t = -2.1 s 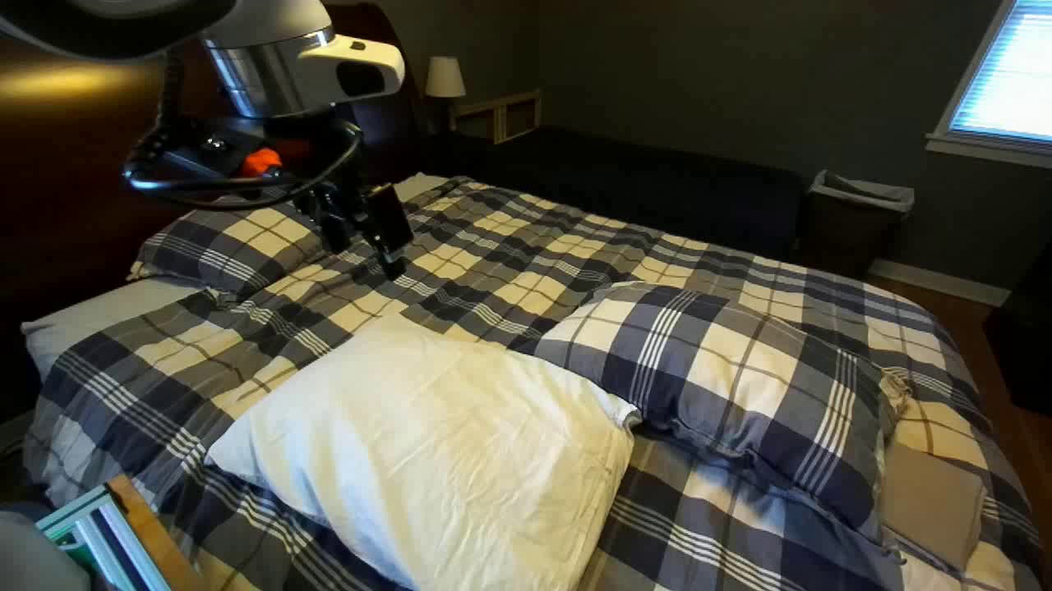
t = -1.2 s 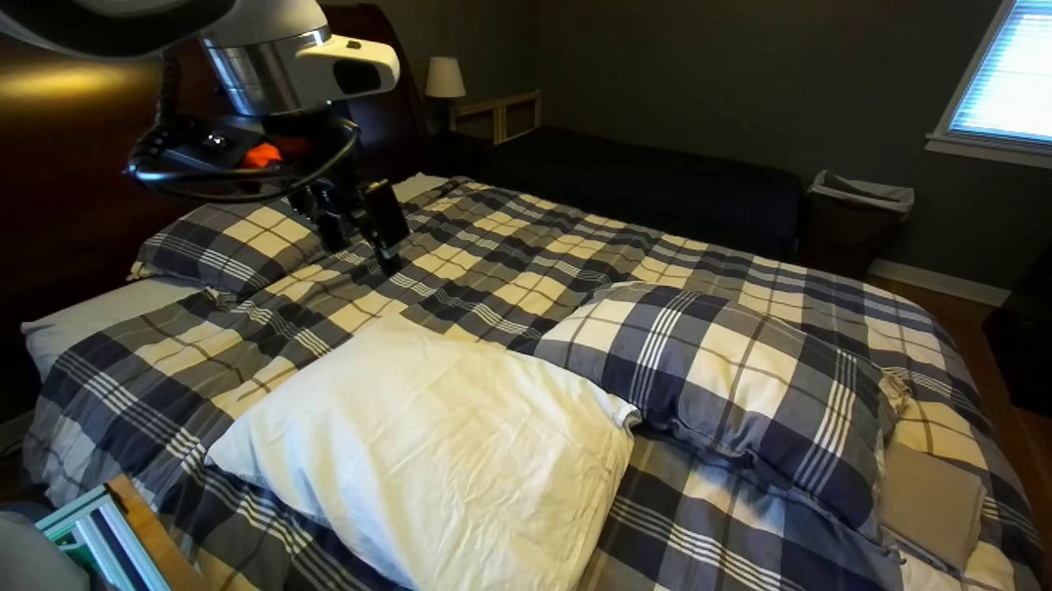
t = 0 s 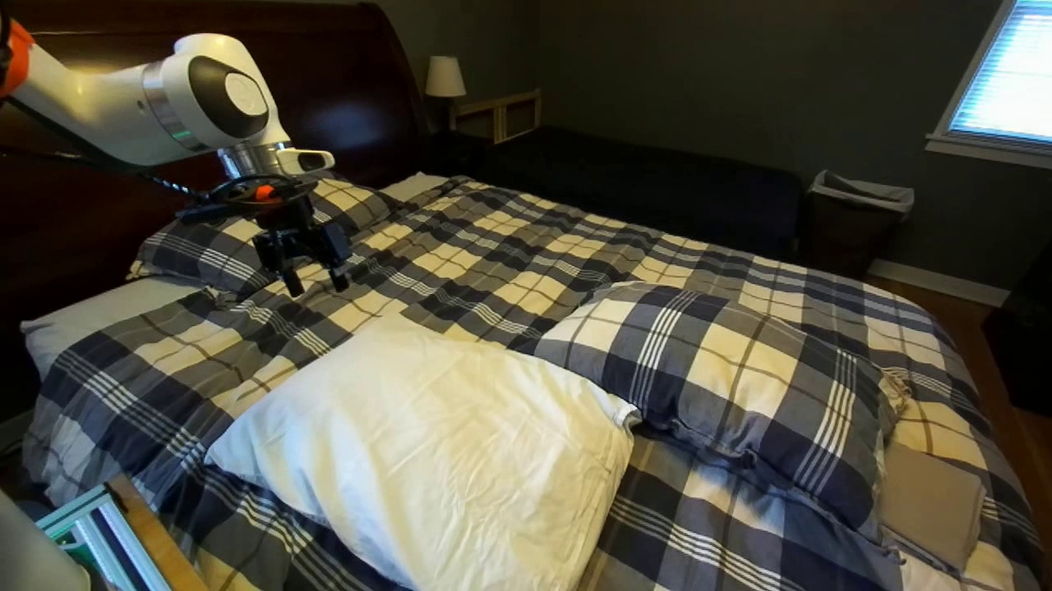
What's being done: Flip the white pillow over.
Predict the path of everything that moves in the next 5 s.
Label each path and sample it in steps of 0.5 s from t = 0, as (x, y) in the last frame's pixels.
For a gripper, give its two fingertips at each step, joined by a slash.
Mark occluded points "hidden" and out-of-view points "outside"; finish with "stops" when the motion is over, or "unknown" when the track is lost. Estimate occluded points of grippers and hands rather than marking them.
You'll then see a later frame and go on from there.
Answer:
gripper: (345, 289)/(303, 294) (335, 305)/(294, 311) (324, 309)/(286, 315) (292, 318)/(272, 328) (295, 336)/(284, 347) (301, 339)/(290, 350) (310, 350)/(297, 362) (322, 363)/(308, 375) (327, 369)/(317, 377) (328, 357)/(325, 359) (337, 323)/(335, 326)

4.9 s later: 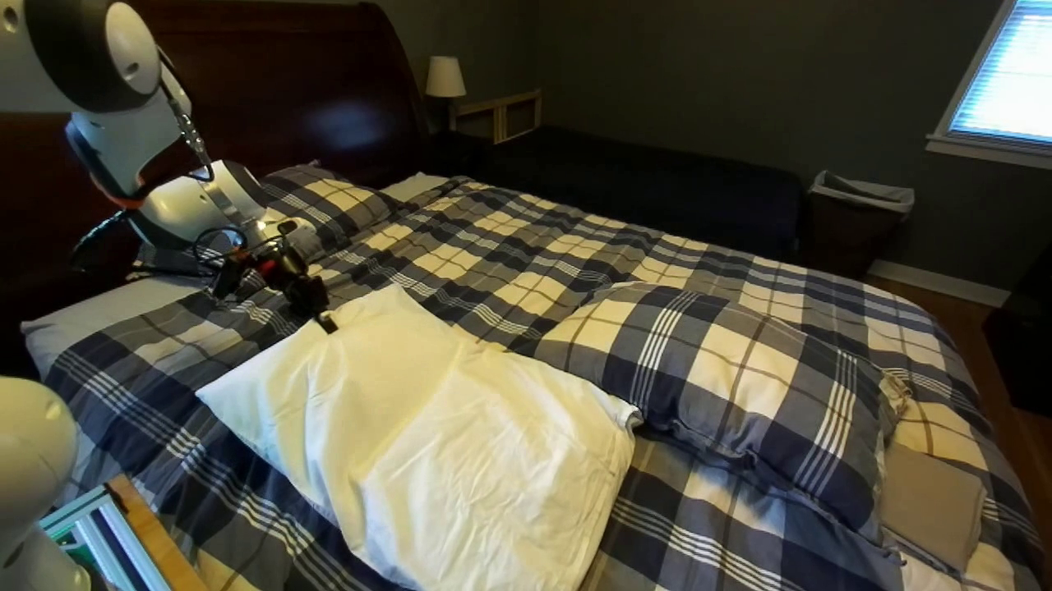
white pillow: (436, 440) (430, 423) (427, 410) (427, 408) (432, 405) (448, 387) (465, 370) (436, 344) (379, 307) (368, 274) (344, 281)
gripper: (336, 328)/(333, 331) (350, 290)/(349, 294) (366, 274)/(365, 278) (361, 276)/(361, 280) (378, 269)/(377, 274) (428, 237)/(427, 243) (492, 212)/(491, 219) (467, 163)/(466, 172) (408, 102)/(408, 111) (392, 71)/(392, 80) (378, 88)/(376, 95)

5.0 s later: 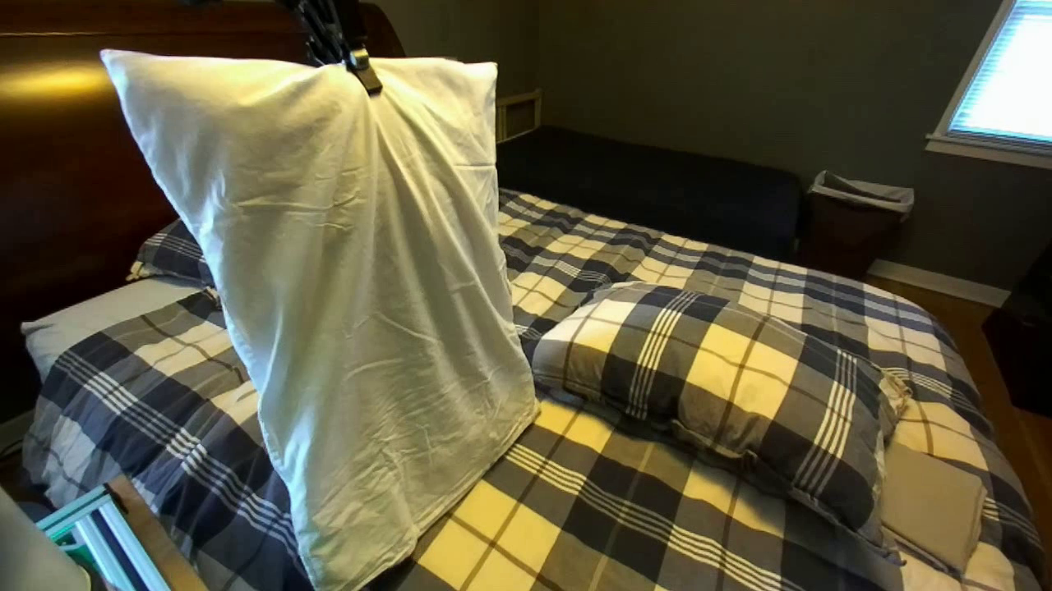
white pillow: (344, 281) (324, 268) (304, 254) (335, 275) (366, 295) (404, 337) (458, 424) (511, 510) (529, 538) stops
gripper: (378, 88)/(376, 95) (361, 79)/(358, 84) (329, 70)/(325, 73) (375, 102)/(370, 105) (446, 149)/(441, 155) (494, 176)/(481, 191) (506, 150)/(472, 195) (480, 186)/(445, 228) (435, 264)/(402, 284) (428, 297)/(394, 304) (452, 295)/(418, 294)

